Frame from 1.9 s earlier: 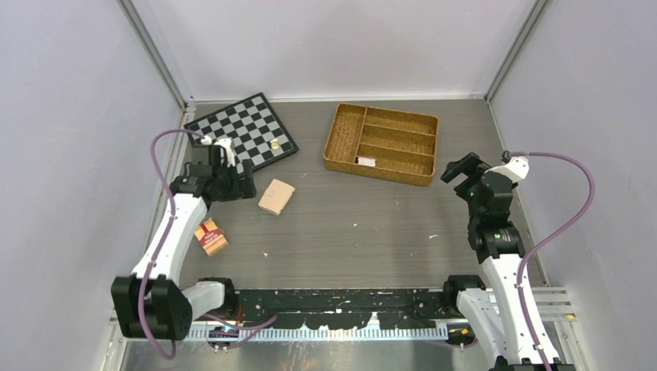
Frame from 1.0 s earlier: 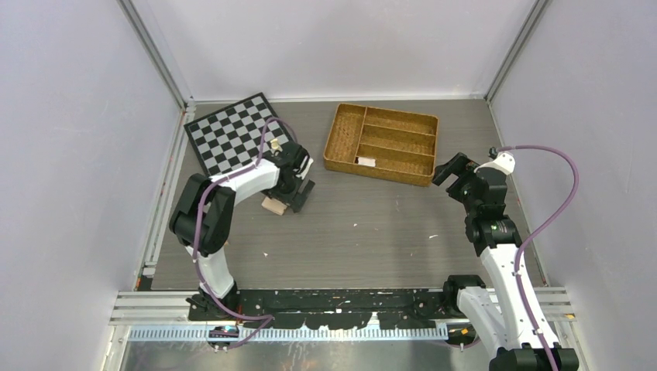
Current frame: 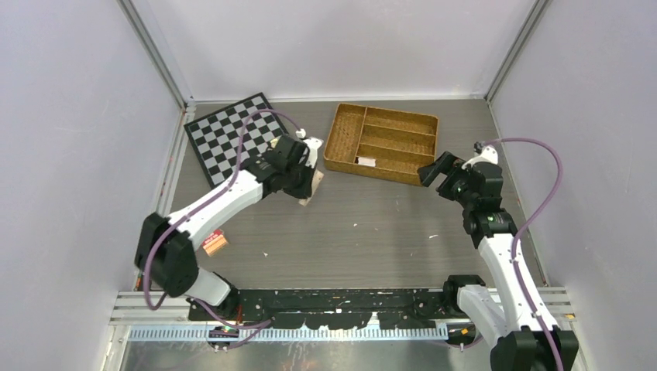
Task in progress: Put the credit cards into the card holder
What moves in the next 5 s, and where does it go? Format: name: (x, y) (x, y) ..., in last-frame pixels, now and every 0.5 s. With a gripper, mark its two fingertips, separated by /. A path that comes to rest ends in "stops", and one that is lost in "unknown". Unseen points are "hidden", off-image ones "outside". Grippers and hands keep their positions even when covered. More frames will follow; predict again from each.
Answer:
tan card holder with blue sleeves: (309, 188) (326, 217) (335, 236) (326, 237) (323, 238) (323, 238) (323, 238) (323, 238) (337, 236) stops
robot's left gripper: (310, 194)/(311, 194) (340, 230)/(341, 230) (316, 236)/(333, 236) (309, 237)/(323, 237) (311, 242)/(314, 242) (313, 242)/(314, 241) (313, 242)/(314, 241) (312, 241)/(313, 241) (302, 240)/(317, 239) (314, 231)/(331, 231) (328, 238)/(344, 238)
robot's right gripper: (420, 170)/(444, 180) (401, 178)/(420, 186) (387, 196)/(409, 202) (354, 219)/(375, 221) (327, 227)/(342, 227) (319, 237)/(334, 235) (324, 236)/(335, 234) (333, 232)/(333, 232) (349, 225)/(349, 225) stops

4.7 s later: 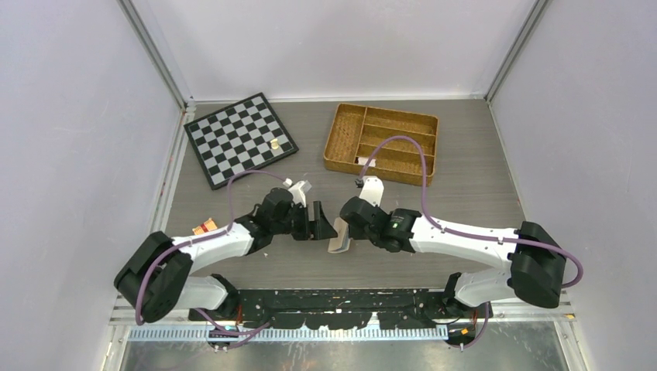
robot's left gripper: (321, 234)/(337, 234) (328, 237)/(345, 238) (332, 236)/(339, 237) (332, 234)/(339, 234) (333, 234)/(336, 234) (336, 235)/(337, 235) (326, 237)/(327, 237) (325, 237)/(326, 237) (332, 236)/(333, 236) (338, 237)/(339, 237) (340, 237)/(341, 237)
robot's right gripper: (352, 225)/(352, 225) (352, 221)/(352, 221) (354, 223)/(355, 223) (359, 226)/(359, 226) (360, 227)/(361, 227) (365, 235)/(365, 235) (353, 229)/(366, 230) (343, 238)/(358, 239) (353, 246)/(353, 246) (348, 243)/(348, 243) (347, 243)/(347, 243)

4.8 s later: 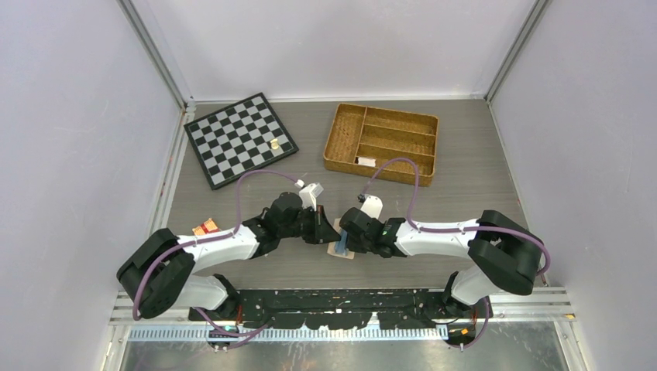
tan card holder with blue sleeves: (343, 240) (343, 240) (342, 239) (334, 238) stops
robot's left gripper: (339, 237)/(340, 237) (340, 237)/(341, 237) (341, 238)/(342, 238) (316, 234)/(316, 234) (294, 241)/(304, 242) (287, 227)/(310, 230) (316, 224)/(335, 226) (316, 235)/(331, 237) (313, 239)/(328, 241) (313, 246)/(320, 246) (316, 244)/(319, 244)
robot's right gripper: (347, 243)/(347, 243) (347, 243)/(347, 243) (347, 243)/(347, 243) (349, 242)/(349, 242) (356, 242)/(366, 244) (374, 221)/(395, 226) (369, 207)/(386, 211) (343, 233)/(351, 235) (343, 235)/(349, 236) (341, 237)/(346, 239) (328, 236)/(333, 237)

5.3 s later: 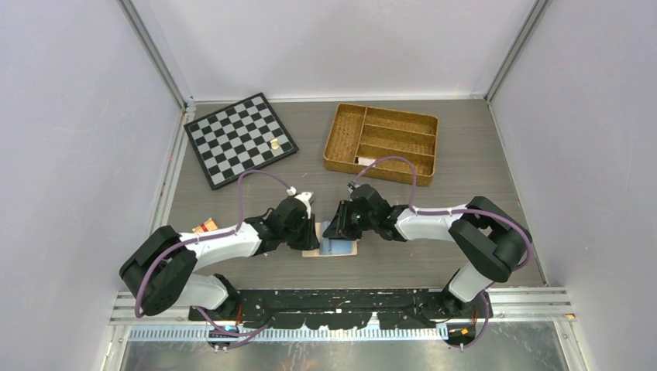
robot's left gripper: (315, 244)/(319, 245) (302, 238)/(312, 239) (275, 240)/(286, 239) (272, 236)/(291, 234) (278, 225)/(303, 224) (274, 200)/(299, 203) (267, 197)/(292, 199) stops
robot's right gripper: (324, 235)/(329, 236) (320, 232)/(325, 233) (303, 234)/(307, 235) (290, 225)/(307, 225) (342, 179)/(368, 175) (350, 173)/(371, 157) (349, 169)/(367, 151) (348, 174)/(365, 156) (351, 175)/(362, 163) stops

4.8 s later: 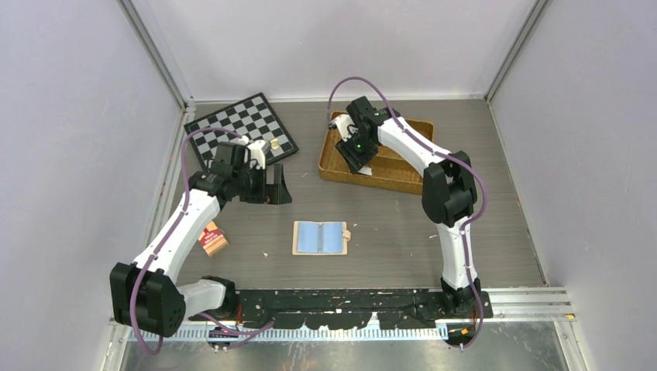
gold credit card with black stripe: hidden hidden hidden (357, 167) (359, 161) (349, 190) (340, 230) (336, 222) (334, 208) (334, 202) (333, 226)
robot's left gripper: (266, 198)/(291, 199) (267, 198)/(291, 199) (267, 198)/(291, 199) (267, 198)/(291, 199) (271, 198)/(293, 200) (299, 202)/(312, 212) (324, 227)/(328, 237) (332, 242)/(332, 243) (333, 215)/(333, 216) (332, 210)/(334, 212) (294, 229)/(314, 225)
robot's right gripper: (352, 173)/(360, 165) (350, 175)/(358, 168) (352, 171)/(355, 169) (356, 164)/(356, 164) (359, 151)/(359, 151) (353, 178)/(353, 178) (340, 218)/(340, 218) (337, 220)/(344, 212) (338, 211)/(348, 208) (335, 199)/(335, 199) (334, 232)/(334, 232)

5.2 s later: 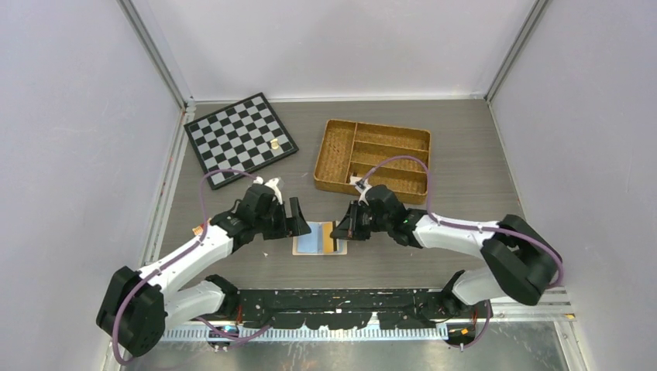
tan card holder with blue sleeves: (320, 238) (320, 238) (320, 238) (320, 238) (320, 238) (320, 238) (321, 238) (330, 238) (344, 239) stops
gold credit card with black stripe: (332, 238) (327, 239) (324, 239) (323, 239) (321, 237) (320, 237) (318, 237) (326, 237) (340, 238) stops
robot's left gripper: (288, 233)/(310, 230) (287, 239)/(304, 237) (289, 239)/(300, 238) (293, 237)/(299, 237) (294, 237)/(298, 236) (294, 236)/(297, 236) (295, 237)/(297, 237) (296, 240)/(299, 239) (301, 238)/(305, 237) (308, 237)/(311, 237) (312, 241)/(315, 240)
robot's right gripper: (332, 235)/(332, 235) (327, 236)/(327, 236) (325, 237)/(325, 237) (324, 237)/(324, 237) (323, 234)/(323, 234) (323, 235)/(323, 235) (319, 235)/(321, 236) (320, 233)/(329, 236) (331, 235)/(345, 236) (334, 231)/(354, 230) (334, 238)/(352, 238)

